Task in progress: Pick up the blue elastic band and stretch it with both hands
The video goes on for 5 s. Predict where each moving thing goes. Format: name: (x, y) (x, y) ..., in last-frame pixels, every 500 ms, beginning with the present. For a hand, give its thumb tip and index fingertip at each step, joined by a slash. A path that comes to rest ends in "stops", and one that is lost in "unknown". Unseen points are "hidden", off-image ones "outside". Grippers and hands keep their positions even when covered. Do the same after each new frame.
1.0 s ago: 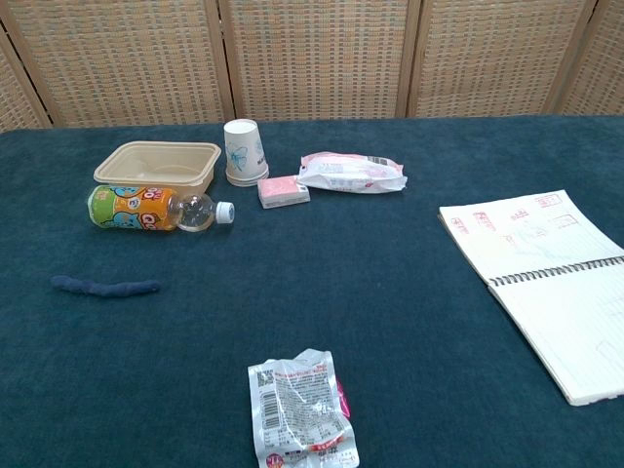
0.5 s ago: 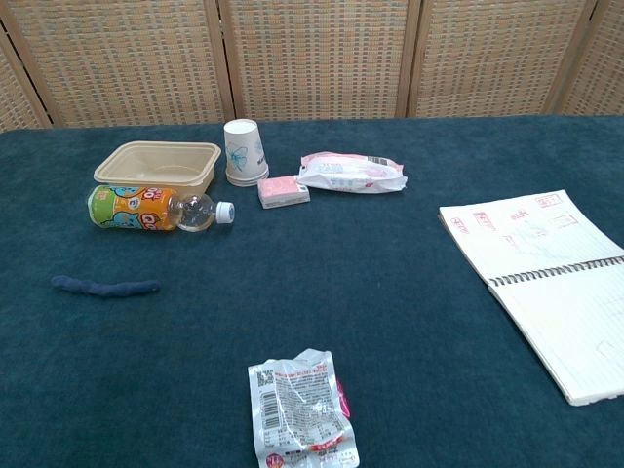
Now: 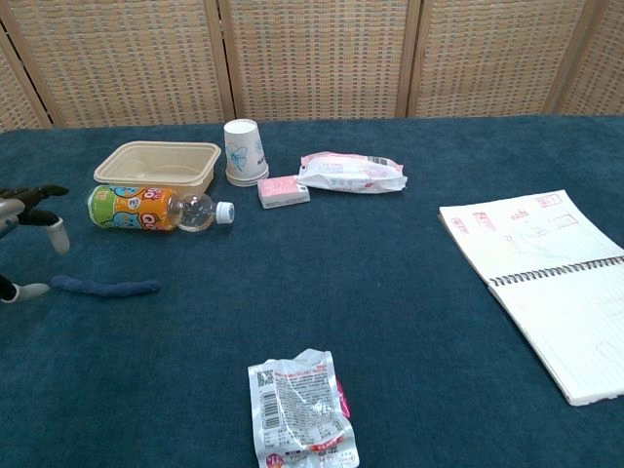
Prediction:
blue elastic band: (105, 288) (105, 288) (105, 288) (104, 289) (109, 282) (174, 230) (291, 178) (373, 167) (393, 166) (397, 169) (402, 167)
left robot hand: (47, 288)/(63, 252) (65, 293)/(79, 268) (75, 293)/(86, 277) (77, 293)/(85, 280) (82, 282)/(89, 272) (144, 243)/(151, 231) (261, 206)/(266, 192) (336, 195)/(341, 183) (354, 194)/(358, 182) (359, 198)/(363, 185) (367, 200)/(370, 187)
right robot hand: outside outside outside outside outside outside outside (521, 176)/(481, 117) (458, 175)/(438, 143) (431, 166)/(417, 145) (420, 162)/(411, 148)

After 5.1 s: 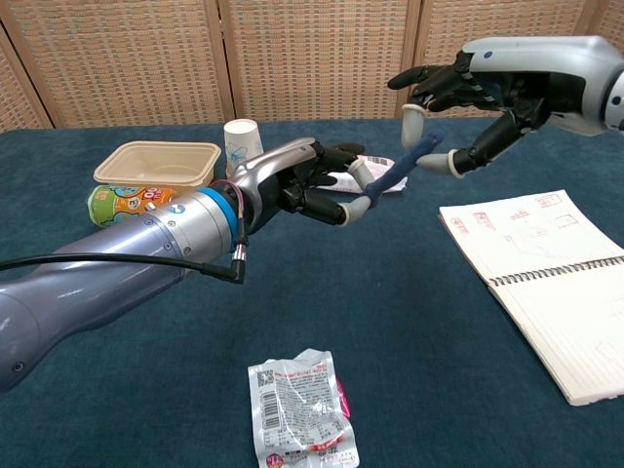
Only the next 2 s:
blue elastic band: (403, 167) (403, 170) (407, 167) (390, 148) (363, 120)
left robot hand: (369, 201)/(371, 187) (368, 199)/(371, 186) (361, 191)/(364, 179) (295, 160)/(300, 153) (142, 106)/(148, 101)
right robot hand: (418, 161)/(409, 148) (416, 163)/(409, 153) (428, 159)/(420, 149) (470, 140)/(461, 134) (558, 132)/(547, 125)

